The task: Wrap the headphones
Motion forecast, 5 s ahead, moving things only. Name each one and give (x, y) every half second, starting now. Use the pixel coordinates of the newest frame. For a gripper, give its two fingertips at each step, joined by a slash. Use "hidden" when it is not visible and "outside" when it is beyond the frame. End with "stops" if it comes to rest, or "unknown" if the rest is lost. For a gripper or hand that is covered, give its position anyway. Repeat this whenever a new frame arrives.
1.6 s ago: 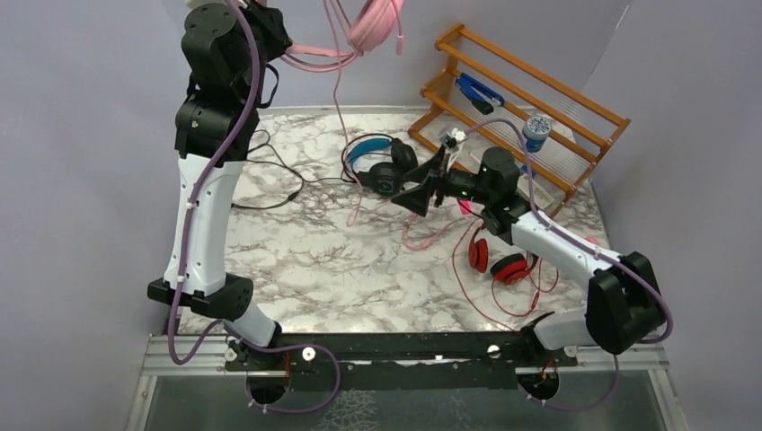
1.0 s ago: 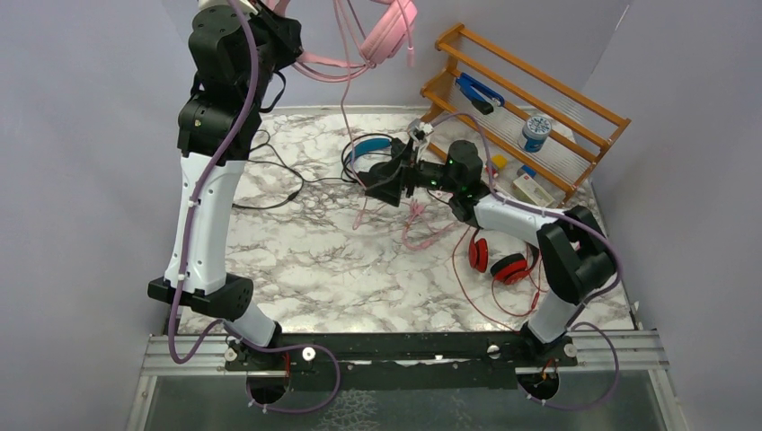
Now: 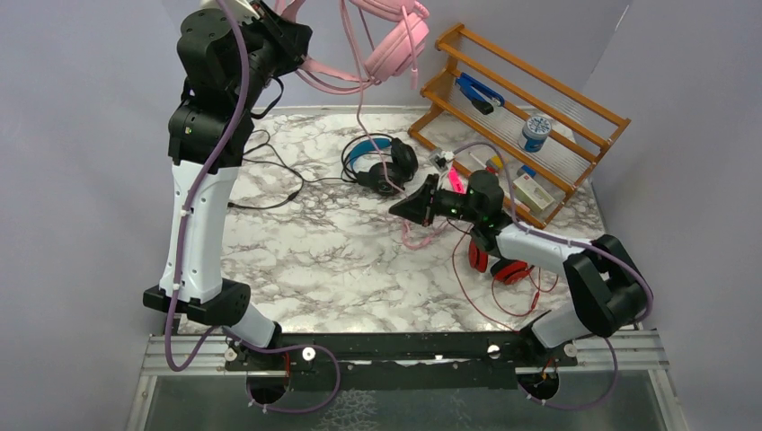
pink headphones: (363, 36) (372, 126) (380, 200) (382, 209) (389, 197) (398, 157) (408, 117) (410, 98) (407, 95) stops
robot's left gripper: (305, 29)/(308, 27) (343, 84)/(346, 84) (355, 186)/(357, 188) (335, 184)/(338, 185) (338, 164)/(341, 165) (348, 120)/(352, 120) (354, 99)/(358, 99) (353, 94)/(357, 93) (347, 89)/(351, 89) stops
robot's right gripper: (391, 207)/(391, 207) (438, 186)/(438, 186) (440, 175)/(440, 175) (430, 164)/(430, 164) (409, 179)/(409, 179) (388, 203)/(391, 200) (403, 233)/(413, 213) (398, 226)/(415, 207) (411, 221)/(432, 204) (417, 216)/(439, 200) (416, 217)/(439, 204)

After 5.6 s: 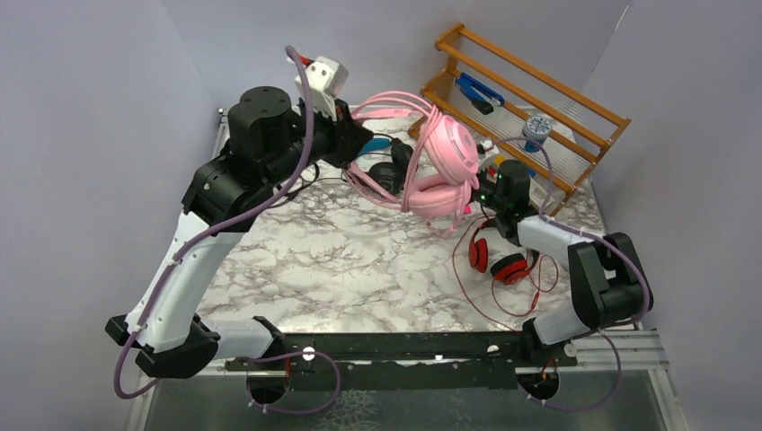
pink headphones: (414, 157) (379, 221) (377, 214) (393, 172) (408, 129) (403, 100) (400, 93) (401, 89) stops
robot's left gripper: (370, 131)/(374, 132) (347, 191)/(350, 193) (339, 180)/(342, 182) (344, 147)/(347, 148) (357, 101)/(361, 101) (353, 100)/(357, 100) (346, 95)/(349, 94) (353, 93)/(356, 92) stops
robot's right gripper: (437, 185)/(437, 185) (439, 169)/(439, 169) (434, 173)/(435, 173) (408, 189)/(409, 189) (391, 220)/(398, 206) (411, 227)/(430, 207) (401, 228)/(419, 208) (398, 203)/(418, 190) (396, 193)/(402, 188) (398, 208)/(410, 197) (392, 197)/(399, 190)

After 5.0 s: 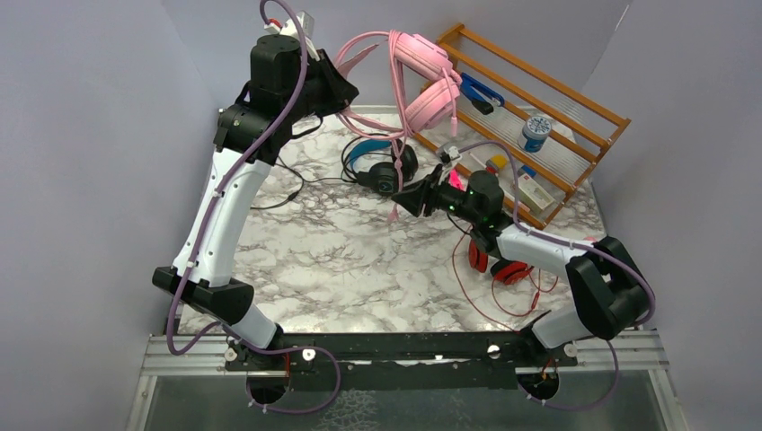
pink headphones: (399, 86) (399, 86) (398, 85) (397, 82) (397, 80) (398, 80) (398, 80) (395, 82) (395, 117) (396, 182) (382, 213)
robot's left gripper: (353, 90)/(356, 89) (353, 90)/(356, 89) (352, 90)/(355, 89) (350, 87)/(353, 86) (350, 85)/(353, 84) (351, 85)/(355, 84) (353, 85)/(356, 84) (351, 86)/(354, 85) (342, 78)/(345, 78) (372, 170)/(375, 172) (343, 191)/(346, 193)
robot's right gripper: (392, 196)/(399, 190) (391, 196)/(398, 190) (388, 198)/(396, 190) (397, 202)/(411, 192) (395, 224)/(406, 210) (379, 223)/(386, 211) (368, 224)/(372, 212) (395, 229)/(395, 228) (436, 223)/(437, 223) (437, 168)/(437, 168) (433, 162)/(434, 162)

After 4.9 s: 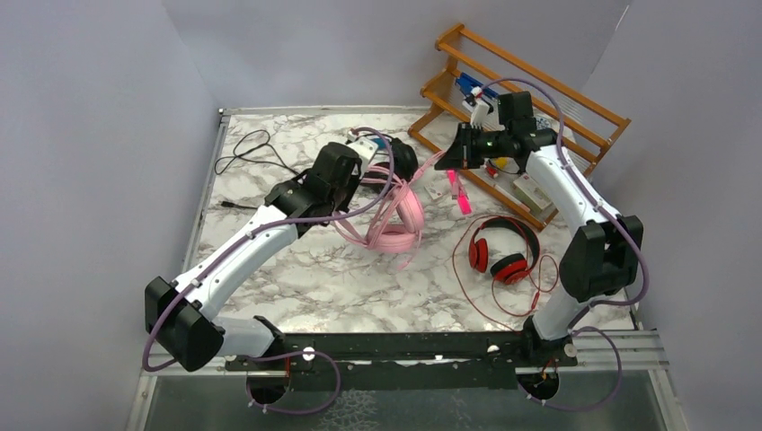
pink headphones: (381, 212) (388, 217) (395, 210) (399, 206) (399, 207) (393, 204) (384, 209) (379, 212) stops
robot's left gripper: (341, 190)/(344, 192) (344, 198)/(347, 199) (353, 199)/(356, 200) (361, 200)/(364, 200) (361, 200)/(365, 201) (357, 195)/(361, 196) (351, 191)/(354, 192) (349, 194)/(352, 195) (349, 190)/(352, 192) (356, 193)/(360, 193) (355, 198)/(358, 198)
robot's right gripper: (437, 166)/(438, 166) (401, 186)/(401, 186) (379, 185)/(380, 185) (380, 180)/(381, 180) (387, 188)/(388, 187) (386, 189)/(387, 188) (375, 200)/(375, 199) (372, 216)/(373, 215) (370, 217)/(370, 216) (376, 196)/(379, 195) (374, 205)/(394, 198)

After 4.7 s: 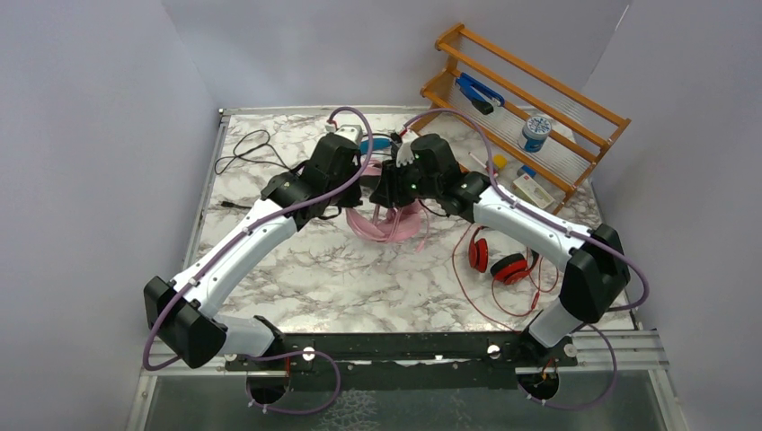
pink headphones: (385, 206) (370, 209) (323, 223) (276, 233) (250, 241) (246, 250) (248, 236) (248, 259) (248, 265) stops
robot's left gripper: (357, 193)/(361, 193) (343, 202)/(346, 202) (290, 232)/(293, 231) (236, 259)/(238, 256) (231, 291)/(234, 274) (215, 284)/(222, 247) (215, 235)/(238, 204) (210, 273)/(226, 237) (229, 203)/(258, 178) (307, 168)/(338, 168) (315, 177)/(346, 183)
robot's right gripper: (373, 197)/(381, 195) (376, 209)/(398, 200) (380, 208)/(403, 194) (383, 231)/(402, 215) (384, 235)/(401, 219) (377, 226)/(398, 213) (363, 178)/(389, 166) (370, 203)/(394, 192) (376, 189)/(402, 176) (390, 145)/(417, 136) (386, 153)/(410, 146)

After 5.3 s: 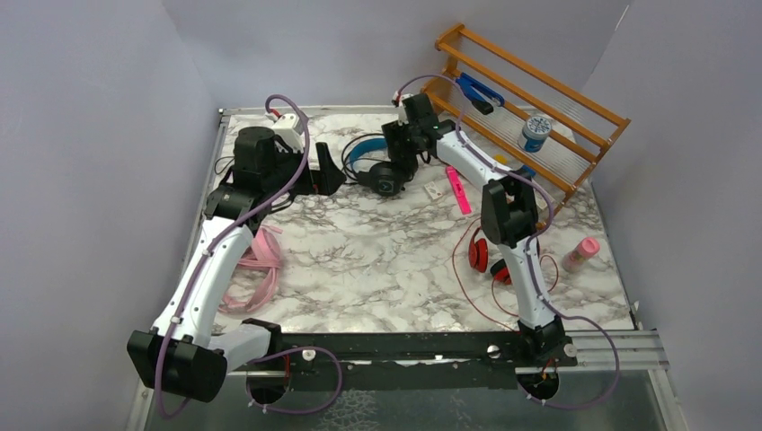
black and blue headphones: (380, 166) (391, 180) (388, 171) (389, 173) (358, 129) (334, 87) (336, 66) (314, 36) (268, 12) (229, 7) (278, 60)
robot's left gripper: (316, 173)/(347, 177) (324, 168)/(353, 165) (345, 166)/(379, 168) (343, 163)/(356, 164) (330, 132)/(344, 131) (288, 86)/(299, 77) (293, 75)/(302, 64) (285, 49)/(294, 38) (194, 16)/(198, 2) (168, 12)/outside (243, 69)/(248, 58)
robot's right gripper: (389, 157)/(412, 149) (406, 170)/(416, 166) (411, 154)/(422, 146) (414, 157)/(425, 148) (429, 157)/(461, 143) (421, 198)/(446, 190) (372, 207)/(392, 198) (375, 167)/(375, 167) (422, 224)/(422, 224) (447, 228)/(448, 228) (411, 225)/(422, 220)

